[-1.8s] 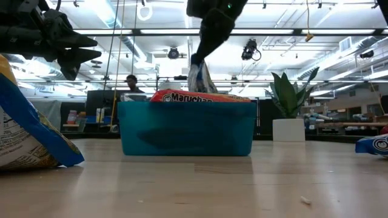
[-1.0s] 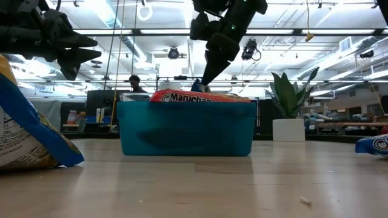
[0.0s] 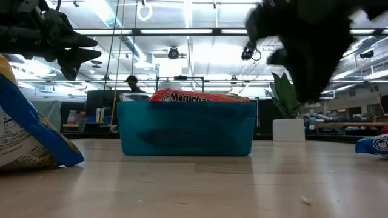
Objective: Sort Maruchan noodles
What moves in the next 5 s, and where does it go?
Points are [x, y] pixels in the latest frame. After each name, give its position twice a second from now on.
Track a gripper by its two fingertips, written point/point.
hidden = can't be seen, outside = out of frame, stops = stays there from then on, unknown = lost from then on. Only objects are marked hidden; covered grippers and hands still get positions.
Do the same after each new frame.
blue ramen packet: [376, 146] [376, 146] [380, 146] [317, 114] [257, 79] [219, 62] [211, 93] [207, 98] stops
dark red roast beef ramen packet: [386, 133] hidden [386, 132] [369, 136] [356, 138] stops
robot's left gripper: [101, 54]/[97, 44] [101, 54]/[97, 44] [101, 54]/[97, 44] [101, 54]/[97, 44] [101, 54]/[97, 44] [101, 54]/[97, 44] [101, 54]/[97, 44] [101, 54]/[97, 44] [101, 54]/[97, 45] [101, 54]/[97, 44] [94, 44]/[87, 31]
robot's right gripper: [314, 102]/[303, 104] [375, 147]/[353, 147] [375, 147]/[374, 147] [300, 86]/[300, 86] [250, 36]/[250, 36] [208, 13]/[207, 13] [206, 62]/[206, 63] [182, 48]/[181, 50] outside [166, 3]/[166, 13] [176, 20]/[179, 25]

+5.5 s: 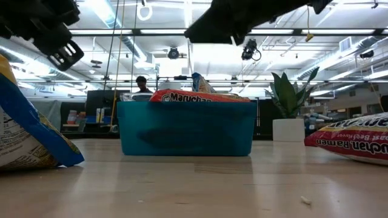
blue ramen packet: [25, 128] [25, 128] [25, 128] [47, 112] [82, 85] [117, 59] [154, 60] [155, 99] [153, 111] stops
robot's left gripper: [67, 39]/[52, 21] [10, 36]/outside outside outside outside [115, 24]/[115, 24] [160, 40]/[160, 40] [161, 81]/[161, 81] [169, 76]/[164, 77] [200, 83]/[198, 83] [189, 85]/[188, 85]
robot's right gripper: [185, 37]/[191, 42] [196, 43]/[204, 46] [195, 41]/[203, 45] [195, 41]/[202, 44] [194, 37]/[202, 42] [201, 30]/[209, 38] [215, 25]/[224, 30] [216, 28]/[224, 33] [216, 28]/[225, 33] [219, 28]/[228, 32] [227, 36]/[235, 39]

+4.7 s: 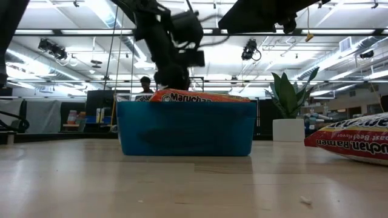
robot's left gripper: [191, 108]/[190, 109] [187, 52]/[185, 50] [148, 47]/[144, 40] [138, 49]/[132, 43] [137, 52]/[132, 48] [134, 60]/[129, 58] [134, 60]/[129, 58] [136, 58]/[130, 57] [138, 57]/[133, 57] stops
robot's right gripper: [219, 28]/[228, 32] [231, 40]/[240, 41] [210, 33]/[216, 35] [293, 97]/[291, 102] outside outside outside outside outside outside outside

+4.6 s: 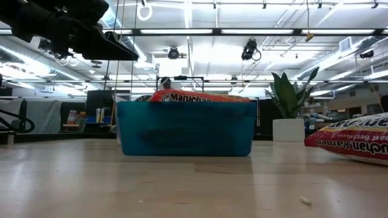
dark red ramen packet: hidden hidden hidden [264, 74] [221, 76] [210, 95] hidden hidden hidden hidden hidden
robot's left gripper: [138, 57]/[134, 57] [138, 56]/[134, 56] [139, 30]/[135, 26] [126, 15]/[122, 9] [122, 20]/[118, 14] [121, 23]/[117, 16] [121, 26]/[117, 18] [118, 35]/[115, 26] [119, 32]/[115, 24] [119, 33]/[115, 25] [118, 35]/[114, 28]
robot's right gripper: outside outside [321, 57]/[321, 57] [251, 45]/[251, 45] [212, 50]/[212, 50] [207, 78]/[207, 77] [204, 63]/[206, 63] [253, 84]/[250, 89] [288, 101]/[287, 111] [322, 148]/[318, 147] [341, 152]/[338, 152]

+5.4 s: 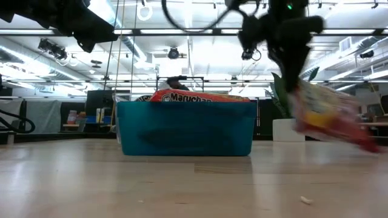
dark red roast beef ramen packet: [330, 115] [241, 58] [207, 85] hidden hidden hidden hidden hidden hidden hidden hidden
robot's left gripper: [117, 37]/[114, 30] [117, 37]/[113, 30] [115, 44]/[111, 37] [113, 47]/[110, 40] [117, 39]/[113, 30] [122, 23]/[117, 16] [122, 23]/[117, 17] [121, 25]/[116, 20] [121, 27]/[116, 22] stops
robot's right gripper: [293, 95]/[292, 94] [229, 38]/[229, 37] [200, 76]/[201, 76] [201, 106]/[203, 104] [232, 52]/[232, 59] outside outside outside outside outside outside

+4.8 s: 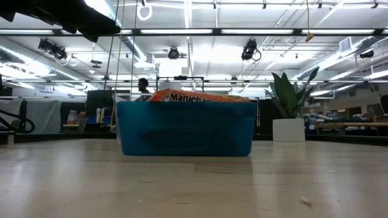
dark red ramen packet: hidden hidden hidden [367, 139] [369, 139] [376, 129] [267, 90] [240, 91] [220, 97] [213, 104] [213, 104]
robot's left gripper: [120, 29]/[115, 24] [121, 26]/[116, 20] [120, 34]/[116, 27] [114, 51]/[110, 44] [113, 51]/[109, 45] [113, 52]/[108, 46] [113, 52]/[108, 46] [113, 52]/[109, 46] [113, 52]/[109, 46] [112, 54]/[108, 47] [111, 55]/[108, 48]
robot's right gripper: outside outside [271, 61]/[270, 61] [320, 109]/[315, 112] [350, 146]/[342, 146] [360, 138]/[360, 138] [267, 69]/[267, 69] [222, 54]/[222, 54] [207, 86]/[207, 85] [208, 57]/[211, 59] [284, 64]/[281, 77]

